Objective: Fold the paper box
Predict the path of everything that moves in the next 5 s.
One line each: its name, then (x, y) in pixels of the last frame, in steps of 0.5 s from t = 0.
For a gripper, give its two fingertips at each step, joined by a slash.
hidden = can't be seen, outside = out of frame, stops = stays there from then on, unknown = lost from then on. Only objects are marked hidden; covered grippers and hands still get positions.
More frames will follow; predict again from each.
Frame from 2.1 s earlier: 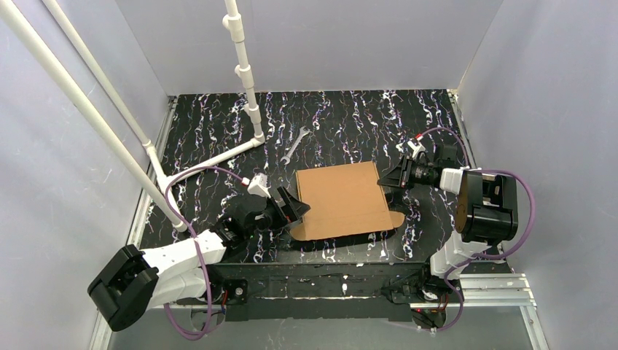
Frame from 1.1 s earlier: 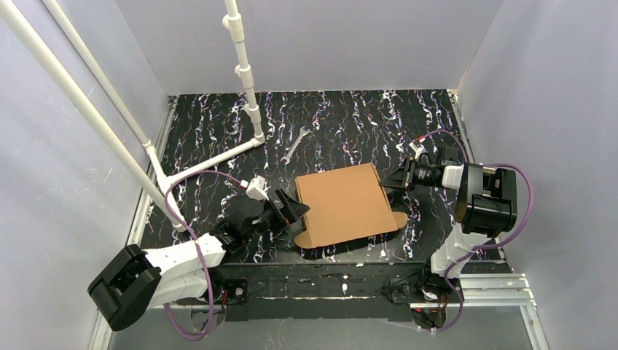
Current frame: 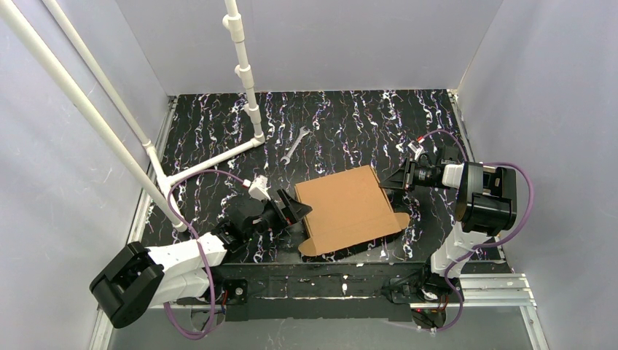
robot's left gripper: (294, 214)/(311, 209) (295, 215)/(312, 210) (296, 214)/(313, 210) (297, 214)/(313, 210) (297, 214)/(313, 209) (298, 216)/(314, 211) (299, 212)/(318, 205) (297, 215)/(316, 208) (299, 217)/(317, 210) (304, 213)/(321, 206) (307, 209)/(323, 203)

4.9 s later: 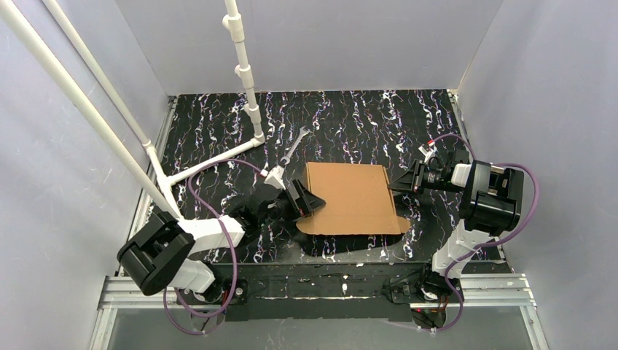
brown cardboard box: (351, 199) (351, 198) (347, 198) (339, 193) (331, 192) (324, 191) (323, 190) (324, 188) stops
robot's left gripper: (308, 209)/(324, 203) (318, 203)/(330, 197) (316, 200)/(324, 195) (307, 195)/(314, 189) (299, 202)/(305, 191) (296, 203)/(301, 189) (296, 203)/(299, 188) (296, 204)/(299, 188) (307, 201)/(311, 184) (311, 199)/(313, 182) (311, 197)/(313, 180)
robot's right gripper: (389, 186)/(390, 187) (389, 186)/(390, 188) (391, 183)/(397, 183) (399, 183)/(410, 165) (399, 201)/(409, 174) (385, 215)/(389, 189) (381, 202)/(385, 182) (385, 200)/(387, 169) (362, 206)/(354, 175) (353, 201)/(346, 171) (351, 197)/(345, 170)

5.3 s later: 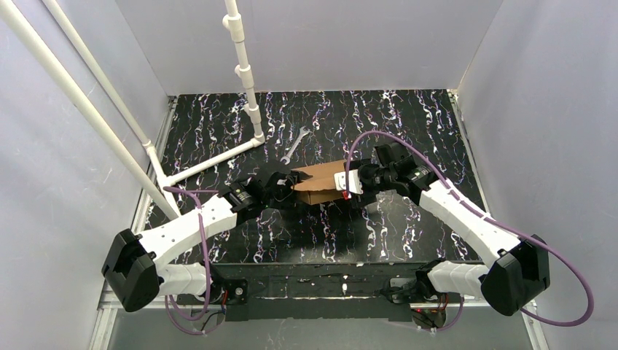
brown cardboard box: (324, 183) (324, 183) (326, 181) (339, 172) (345, 169) (346, 172) (347, 177) (347, 182) (348, 187) (335, 190) (331, 191)
robot's left gripper: (311, 196)/(313, 180) (309, 203)/(312, 175) (288, 203)/(293, 177) (268, 204)/(281, 194) (272, 209)/(288, 212) (278, 209)/(296, 215) (288, 201)/(308, 205) (294, 194)/(317, 198) (297, 194)/(310, 196) (289, 183)/(307, 186) (316, 165)/(337, 178)
robot's right gripper: (349, 196)/(345, 173) (349, 196)/(347, 174) (353, 196)/(353, 174) (357, 188)/(361, 168) (358, 179)/(364, 170) (360, 178)/(365, 179) (362, 178)/(370, 184) (380, 190)/(397, 194) (390, 178)/(392, 177) (355, 199)/(355, 198) (382, 165)/(396, 161)

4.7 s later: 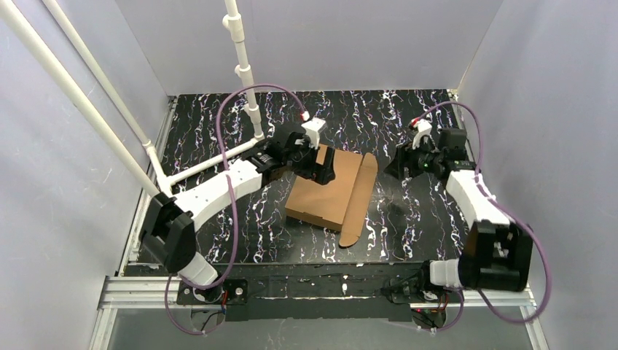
brown cardboard box: (331, 191) (331, 191) (331, 191) (329, 192) (326, 196) (324, 201) stops
robot's left gripper: (313, 165)/(334, 177) (285, 184)/(309, 193) (288, 179)/(310, 185) (289, 178)/(310, 186) (290, 169)/(311, 179) (298, 165)/(317, 177) (325, 163)/(340, 185) (330, 163)/(345, 185) (312, 156)/(334, 168) (301, 157)/(323, 166) (299, 161)/(319, 170)
robot's right gripper: (383, 170)/(397, 164) (375, 161)/(385, 160) (370, 160)/(377, 158) (369, 164)/(371, 163) (370, 172)/(371, 172) (371, 180)/(372, 180) (372, 184)/(374, 183) (374, 186)/(375, 184) (373, 186)/(373, 186) stops

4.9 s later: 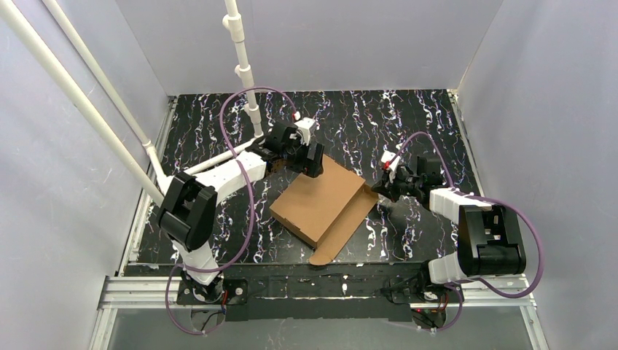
robot's left gripper: (302, 160)/(322, 170) (299, 163)/(318, 172) (301, 166)/(320, 177) (305, 170)/(321, 181) (305, 171)/(321, 181) (306, 171)/(320, 182) (306, 171)/(320, 181) (306, 172)/(320, 182) (307, 172)/(321, 182) (303, 174)/(320, 180) (293, 156)/(314, 161)
robot's right gripper: (372, 188)/(372, 188) (370, 188)/(370, 188) (369, 185)/(369, 185) (369, 183)/(369, 183) (369, 184)/(369, 184) (368, 184)/(368, 184) (368, 182)/(368, 182) (368, 180)/(368, 180) (364, 176)/(364, 176) (364, 178)/(366, 175) (366, 186)/(374, 170)

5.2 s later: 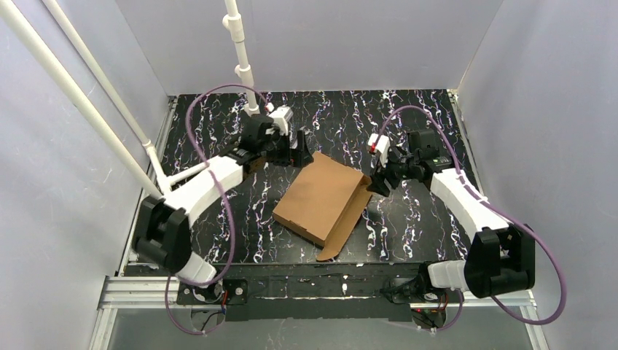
robot's left gripper: (291, 155)/(313, 160) (266, 191)/(286, 194) (255, 206)/(264, 205) (262, 206)/(270, 205) (253, 203)/(276, 200) (265, 210)/(284, 209) (276, 225)/(295, 228) (294, 252)/(314, 256) (304, 258)/(317, 255) (313, 252)/(320, 249) (311, 249)/(316, 248)
robot's right gripper: (366, 189)/(373, 172) (366, 197)/(367, 195) (364, 188)/(364, 187) (354, 178)/(354, 177) (352, 176)/(355, 172) (361, 224)/(359, 197) (366, 231)/(361, 205) (367, 238)/(360, 210) (364, 251)/(354, 223) (350, 255)/(339, 236) (339, 260)/(330, 249)

